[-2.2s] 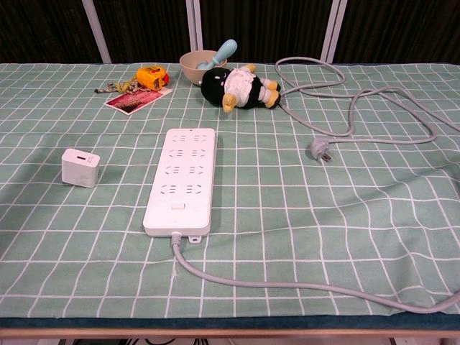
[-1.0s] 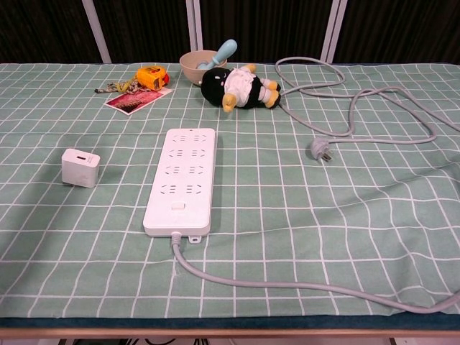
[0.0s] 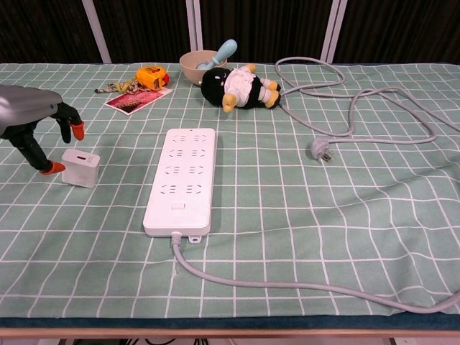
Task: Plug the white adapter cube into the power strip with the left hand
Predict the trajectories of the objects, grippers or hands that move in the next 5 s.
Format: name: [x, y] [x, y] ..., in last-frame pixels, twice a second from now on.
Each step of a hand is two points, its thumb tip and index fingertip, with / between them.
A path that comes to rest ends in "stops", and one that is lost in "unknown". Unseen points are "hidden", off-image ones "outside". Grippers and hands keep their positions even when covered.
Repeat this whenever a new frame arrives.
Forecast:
white adapter cube: [80, 168] [80, 168] [89, 155] [112, 133] [154, 116] [178, 128] [180, 132] [182, 136] [181, 138] [181, 140] [178, 142]
left robot hand: [64, 167]/[80, 139] [74, 174]/[86, 152] [89, 160]/[97, 141] [114, 136]/[119, 117] [155, 118]/[159, 99] [180, 130]/[183, 112] [183, 133]/[186, 117] [184, 137]/[187, 121] [184, 139]/[186, 123] [183, 142]/[184, 126] [179, 147]/[179, 129]

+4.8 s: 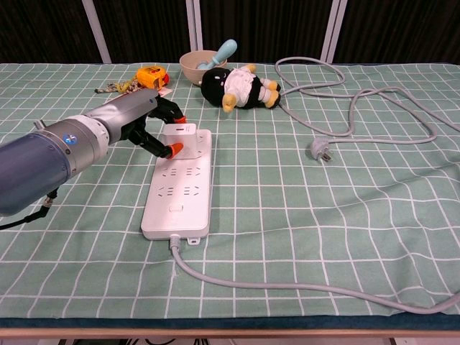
left robot hand: [183, 145]/[182, 128] [173, 149]/[175, 131] [167, 162]/[172, 97] [194, 76]/[187, 65] [226, 97]/[202, 87] [228, 90]/[203, 81] [217, 96]/[192, 87] [211, 103]/[186, 95] [207, 105]/[182, 98] [201, 108]/[177, 101] [194, 105]/[175, 98]

